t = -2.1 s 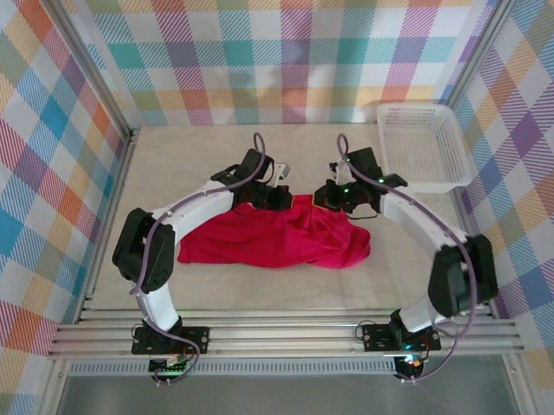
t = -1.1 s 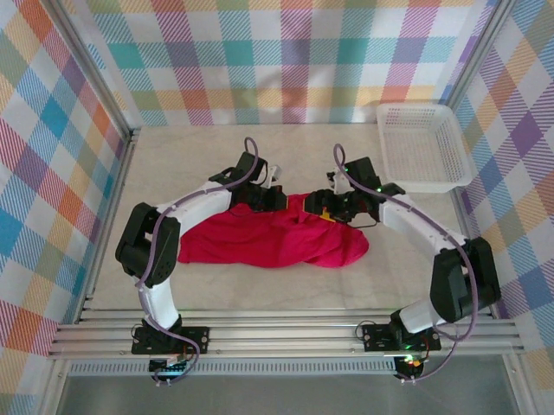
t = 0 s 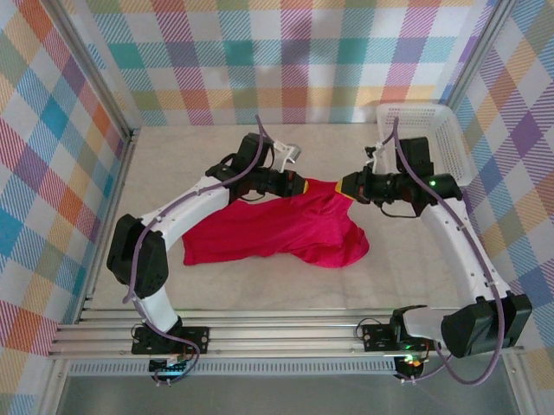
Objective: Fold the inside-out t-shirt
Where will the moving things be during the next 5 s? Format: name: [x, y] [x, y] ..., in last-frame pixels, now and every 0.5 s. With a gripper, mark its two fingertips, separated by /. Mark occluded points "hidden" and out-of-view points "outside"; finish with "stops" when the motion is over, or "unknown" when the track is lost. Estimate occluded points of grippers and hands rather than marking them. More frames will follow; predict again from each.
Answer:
red t-shirt: [281, 227] [282, 228] [283, 228] [283, 228] [281, 230] [279, 232] [278, 232] [282, 228] [281, 232] [281, 231] [295, 221]
robot's left gripper: [304, 186]/[305, 186] [279, 200]/[289, 203] [304, 213]/[316, 222] [316, 211]/[324, 216] [308, 222]/[308, 222] [309, 228]/[309, 229] [310, 227]/[310, 227] [304, 220]/[304, 220] [296, 221]/[300, 223] [298, 219]/[308, 228] [238, 193]/[253, 197]
robot's right gripper: [338, 188]/[339, 188] [349, 188]/[349, 188] [347, 182]/[347, 182] [348, 181]/[348, 181] [347, 184]/[347, 184] [334, 193]/[346, 201] [332, 218]/[342, 224] [356, 183]/[356, 183] [355, 202]/[355, 202] [350, 194]/[350, 194] [374, 144]/[374, 144]

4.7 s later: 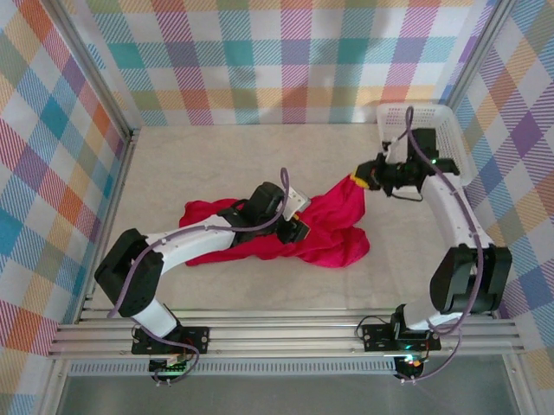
red t-shirt: [285, 227] [302, 218] [301, 220] [299, 220] [269, 175] [261, 177] [263, 220] [261, 240] stops
robot's left gripper: [296, 218]/[306, 228] [212, 193]/[229, 192] [196, 220]/[211, 215] [207, 228]/[207, 228] [111, 127]/[112, 127] [86, 117]/[86, 116] [172, 139]/[172, 139] [190, 168]/[192, 167] [194, 184]/[194, 183] stops
robot's right gripper: [353, 177]/[353, 177] [371, 152]/[371, 153] [366, 166]/[366, 166] [366, 165]/[366, 165] [408, 102]/[408, 102] [432, 97]/[432, 97] [389, 119]/[392, 124] [346, 150]/[354, 157] [326, 173]/[335, 178] [323, 179]/[335, 185] [325, 186]/[330, 188]

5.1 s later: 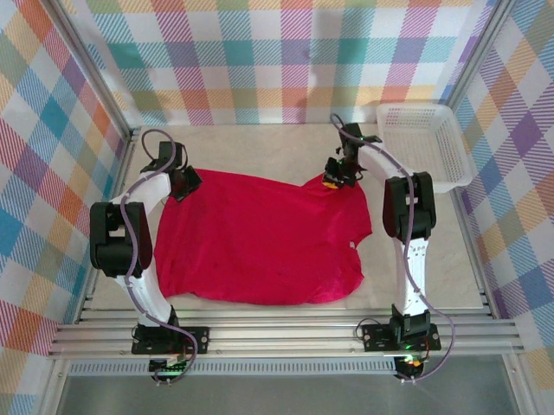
red t-shirt: [260, 238] [263, 232] [265, 228] [269, 219] [275, 207] [281, 194] [282, 192] [282, 191] [282, 183] [276, 193] [285, 219]
robot's left gripper: [194, 187]/[195, 186] [193, 188]/[194, 187] [191, 191]/[194, 189] [202, 225]/[214, 219] [211, 216]/[220, 210] [192, 195]/[203, 189] [190, 247]/[201, 241] [192, 238]/[192, 238] [176, 211]/[176, 211] [144, 168]/[144, 168] [175, 213]/[175, 213]
robot's right gripper: [326, 184]/[328, 185] [324, 169]/[324, 169] [304, 133]/[315, 139] [312, 200]/[325, 206] [324, 197]/[336, 205] [338, 178]/[352, 186] [339, 209]/[354, 218] [336, 232]/[353, 242] [344, 220]/[344, 220] [371, 177]/[371, 177] [354, 209]/[354, 209]

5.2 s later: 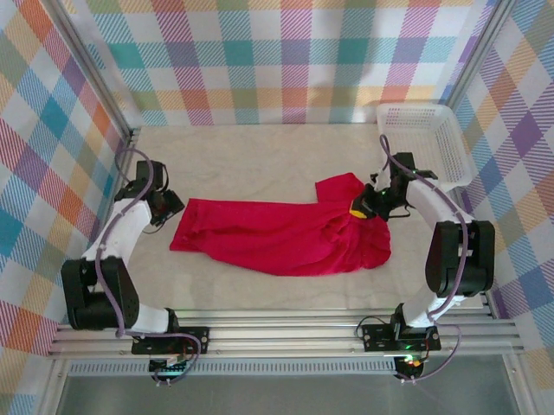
robot's left gripper: [165, 215]/[177, 207] [274, 201]/[291, 203] [321, 217]/[331, 220] [318, 204]/[318, 204] [310, 205]/[310, 205] [310, 207]/[311, 207] [304, 204]/[304, 204] [298, 183]/[299, 183] [295, 204]/[295, 203] [291, 207]/[291, 207] [285, 202]/[285, 201]
robot's right gripper: [351, 211]/[351, 211] [349, 209]/[349, 209] [349, 207]/[349, 207] [350, 201]/[350, 201] [342, 201]/[348, 205] [316, 208]/[325, 215] [322, 191]/[322, 191] [362, 176]/[362, 176] [316, 199]/[316, 199] [296, 211]/[300, 214] [294, 205]/[304, 213]

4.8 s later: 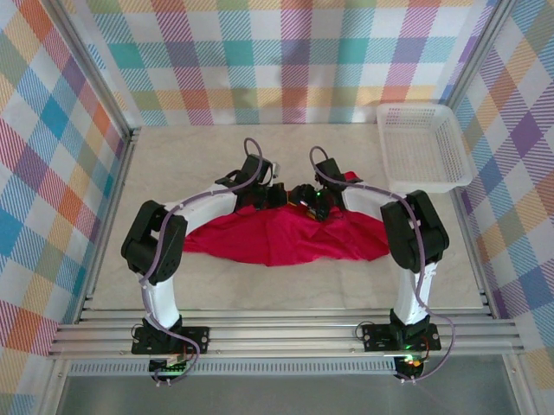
red t-shirt: [288, 225] [287, 225] [287, 225] [285, 225] [282, 226] [278, 223] [274, 220] stops
robot's left gripper: [286, 200]/[286, 200] [284, 202]/[284, 202] [281, 205]/[281, 205] [265, 204]/[276, 201] [246, 215]/[258, 212] [222, 225]/[231, 221] [214, 223]/[221, 218] [210, 225]/[217, 221] [252, 221]/[260, 220] [281, 235]/[289, 235] [282, 233]/[291, 233]
robot's right gripper: [291, 202]/[307, 213] [299, 210]/[299, 210] [308, 177]/[308, 177] [303, 196]/[311, 200] [286, 208]/[299, 211] [297, 192]/[297, 192] [328, 173]/[330, 173] [323, 205]/[330, 207] [324, 241]/[340, 246] [316, 206]/[316, 206] [319, 205]/[333, 212]

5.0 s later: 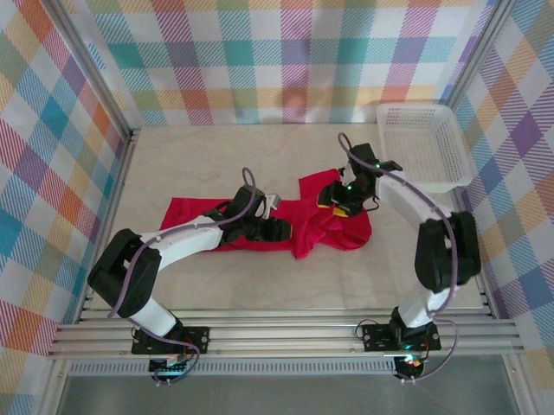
red t-shirt: [272, 220] [271, 220] [271, 220] [272, 219] [276, 217] [280, 216] [284, 215] [288, 215] [293, 214] stops
robot's left gripper: [281, 233]/[290, 233] [201, 215]/[214, 208] [184, 234]/[196, 227] [171, 213]/[181, 208] [174, 216]/[185, 211] [185, 215]/[185, 215] [175, 207]/[182, 205] [194, 208]/[205, 205] [194, 223]/[205, 225] [185, 217]/[196, 219] [188, 220]/[198, 220]
robot's right gripper: [320, 205]/[333, 211] [284, 219]/[294, 221] [308, 221]/[322, 224] [329, 217]/[344, 221] [308, 212]/[324, 215] [303, 215]/[322, 222] [333, 214]/[352, 221] stops

